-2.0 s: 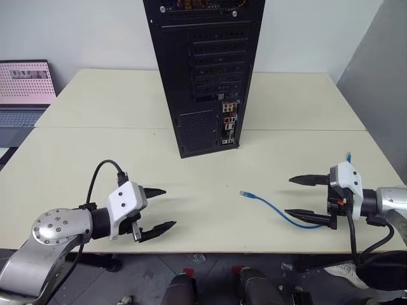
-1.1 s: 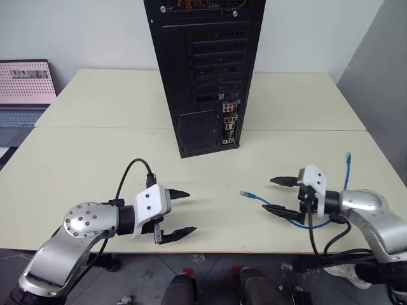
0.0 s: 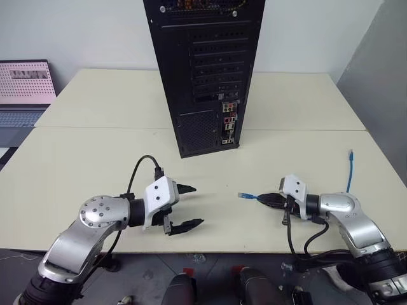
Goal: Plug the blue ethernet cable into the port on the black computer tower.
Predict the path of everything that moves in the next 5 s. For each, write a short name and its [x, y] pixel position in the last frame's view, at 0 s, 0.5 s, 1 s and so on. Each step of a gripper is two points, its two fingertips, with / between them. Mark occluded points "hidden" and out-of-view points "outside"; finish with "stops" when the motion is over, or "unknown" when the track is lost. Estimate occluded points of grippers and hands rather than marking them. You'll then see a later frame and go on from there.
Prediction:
blue ethernet cable: [310, 220] [299, 216] [288, 212] [285, 212] [284, 212] [286, 210] [286, 208] [286, 211] stops
left gripper: [196, 190]/[204, 220] [206, 189]/[211, 212] [216, 189]/[219, 204] [220, 190]/[220, 198] [219, 190]/[218, 197] [223, 184]/[221, 192] [221, 183]/[220, 191] [224, 185]/[222, 193] stops
right gripper: [257, 197]/[257, 199] [247, 196]/[247, 198] [237, 195]/[237, 197] [240, 190]/[240, 199] [247, 182]/[247, 201] [232, 176]/[227, 196] [228, 180]/[223, 199] [225, 185]/[225, 189] [227, 186]/[227, 192] [230, 186]/[228, 195] [229, 187]/[227, 192]

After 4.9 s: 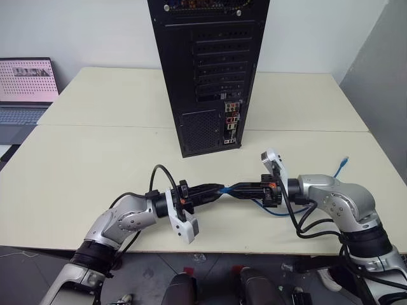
blue ethernet cable: [286, 213] [287, 215] [284, 192] [280, 186] [277, 183] [275, 183] [275, 182] [273, 182] [274, 182] [275, 182] [268, 180]
left gripper: [225, 186]/[223, 193] [223, 184]/[223, 201] [187, 147]/[203, 162] [186, 134]/[204, 150] [185, 129]/[206, 145] [183, 126]/[205, 143] [180, 124]/[201, 141] [179, 123]/[199, 142] [179, 123]/[199, 141] [181, 123]/[199, 142] [180, 121]/[201, 139]
right gripper: [228, 187]/[227, 192] [230, 186]/[229, 190] [235, 143]/[231, 146] [237, 130]/[234, 132] [236, 125]/[232, 127] [234, 125]/[230, 127] [234, 124]/[230, 126] [231, 124]/[228, 126] [232, 124]/[228, 125] [233, 123]/[229, 125] [226, 122]/[222, 124]

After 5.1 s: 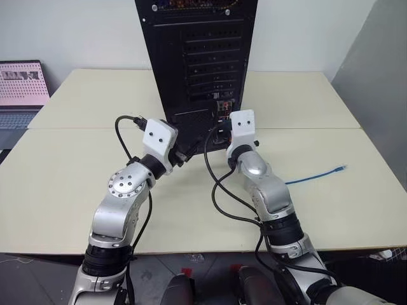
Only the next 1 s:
left gripper: [179, 120]/[202, 138] [175, 119]/[198, 139] [171, 138]/[187, 154]
right gripper: [225, 121]/[221, 124] [221, 121]/[217, 124] [239, 132]/[227, 140]

